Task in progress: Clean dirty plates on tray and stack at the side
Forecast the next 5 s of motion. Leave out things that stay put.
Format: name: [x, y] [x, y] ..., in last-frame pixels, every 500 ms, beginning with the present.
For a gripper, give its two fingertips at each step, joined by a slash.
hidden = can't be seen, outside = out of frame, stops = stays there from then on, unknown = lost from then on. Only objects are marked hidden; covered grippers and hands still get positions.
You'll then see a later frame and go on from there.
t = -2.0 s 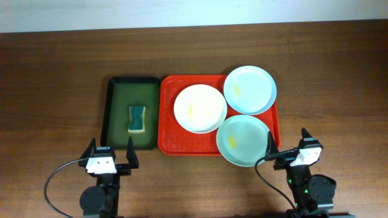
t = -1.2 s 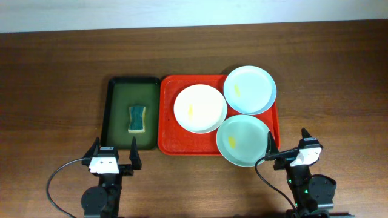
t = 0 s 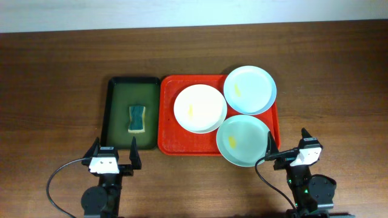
robot's left gripper: [100, 138]/[133, 137] [100, 138]/[133, 137] [100, 138]/[133, 137] [101, 137]/[135, 138] [123, 135]/[153, 145] [74, 130]/[123, 143] [91, 92]/[131, 96] [132, 97]/[132, 97] [131, 100]/[132, 100] stops
robot's right gripper: [270, 132]/[301, 129] [270, 132]/[301, 129] [270, 132]/[301, 129] [269, 132]/[301, 129] [260, 136]/[289, 129] [283, 126]/[323, 113] [267, 83]/[301, 83] [241, 96]/[252, 96] [228, 98]/[236, 97] [226, 111]/[231, 111] [222, 111]/[227, 111]

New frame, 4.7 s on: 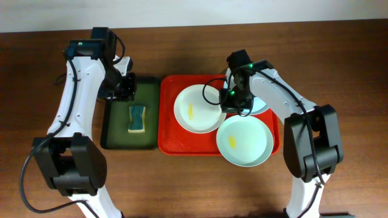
green and yellow sponge: [137, 119] [137, 119] [137, 119] [137, 119] [137, 119] [137, 119] [137, 119] [137, 119] [135, 116] [123, 102] [114, 95]
white plate: [200, 108] [200, 108] [198, 109] [196, 109] [196, 109] [196, 109] [196, 109] [196, 109] [196, 109] [196, 109] [193, 111]
robot's left gripper: [130, 99]/[133, 98] [129, 98]/[133, 97] [129, 98]/[134, 97] [129, 98]/[134, 97] [129, 98]/[134, 97] [126, 109]/[135, 108] [133, 112]/[139, 111] [131, 121]/[140, 119] [134, 122]/[140, 121] [113, 95]/[113, 95] [112, 97]/[112, 97]

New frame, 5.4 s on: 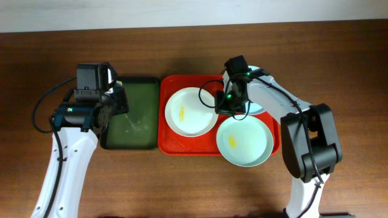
green and yellow sponge: [116, 96] [129, 90] [142, 84] [175, 96] [178, 104] [180, 106] [183, 108] [181, 115] [187, 113] [178, 113] [206, 119]
robot's left gripper: [113, 98]/[113, 98] [123, 97]/[123, 97] [142, 82]/[142, 82] [179, 99]/[179, 99] [179, 105]/[179, 105] [188, 108]/[188, 108] [181, 103]/[181, 103] [181, 115]/[181, 115] [189, 112]/[189, 112] [179, 112]/[179, 112] [209, 119]/[209, 119]

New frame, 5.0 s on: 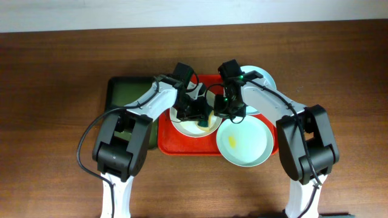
green and yellow sponge: [206, 119] [154, 104] [135, 117] [133, 121] stops
white plate: [196, 113] [195, 113] [195, 113] [196, 107] [198, 100] [166, 86] [145, 65] [132, 52] [135, 48] [142, 60] [212, 69]
robot's left gripper: [209, 119]/[209, 119] [156, 96]/[156, 96] [134, 120]/[135, 120] [72, 87]/[102, 72] stops
robot's right gripper: [221, 117]/[222, 117] [221, 117]/[221, 117] [220, 117]/[221, 117] [216, 116]/[223, 117] [226, 105]/[226, 105] [187, 94]/[187, 94] [159, 73]/[160, 73] [156, 47]/[156, 47] [156, 47]/[156, 47] [161, 57]/[161, 57] [186, 77]/[186, 77]

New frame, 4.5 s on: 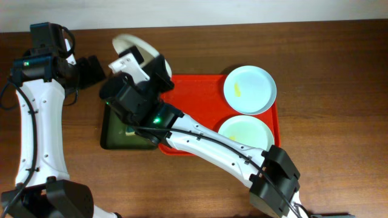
white plate: [142, 60] [212, 69] [281, 78] [313, 105] [305, 108] stops
pale green plate: [246, 141] [246, 141] [246, 141] [246, 141] [246, 141] [246, 141] [246, 141] [246, 141] [246, 141] [242, 145] [211, 136]
robot's right gripper: [161, 57]/[161, 57] [186, 77]/[186, 77] [293, 84]/[293, 84] [338, 119]/[338, 120] [326, 123]/[331, 128] [301, 130]/[314, 139] [269, 138]/[283, 140] [269, 138]/[280, 140] [268, 147]/[277, 149] [268, 156]/[269, 157] [237, 147]/[237, 147]

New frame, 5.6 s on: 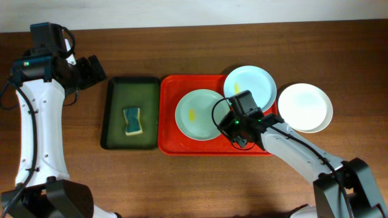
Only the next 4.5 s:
robot's right gripper: [223, 130]/[223, 130] [215, 122]/[237, 130] [222, 118]/[226, 118] [224, 122]/[231, 121] [224, 122]/[225, 122] [219, 119]/[227, 122] [226, 117]/[253, 119] [233, 104]/[233, 104] [220, 111]/[226, 110] [222, 110]/[226, 110]

